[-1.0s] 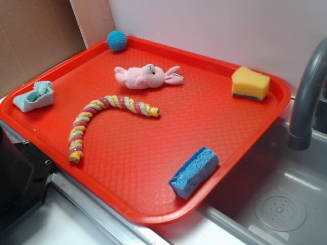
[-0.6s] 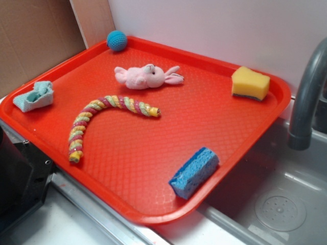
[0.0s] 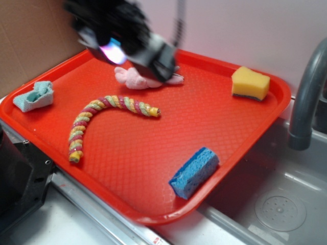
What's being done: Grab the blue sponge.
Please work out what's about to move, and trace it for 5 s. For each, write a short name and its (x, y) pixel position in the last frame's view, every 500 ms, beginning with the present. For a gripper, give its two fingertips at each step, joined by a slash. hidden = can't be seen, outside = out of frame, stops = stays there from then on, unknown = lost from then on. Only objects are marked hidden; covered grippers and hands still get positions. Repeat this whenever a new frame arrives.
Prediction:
blue sponge: (194, 173) (194, 173) (194, 173) (199, 171) (200, 170) (200, 170) (197, 165) (194, 162) stops
robot's right gripper: (126, 62)/(162, 74) (150, 77)/(189, 93) (159, 138)/(200, 153) (183, 157)/(223, 176) (189, 161)/(228, 181) (193, 167)/(213, 181) (190, 151)/(203, 160) (155, 97)/(165, 102) (178, 131)/(201, 146) (195, 150)/(223, 170) (197, 151)/(216, 166)

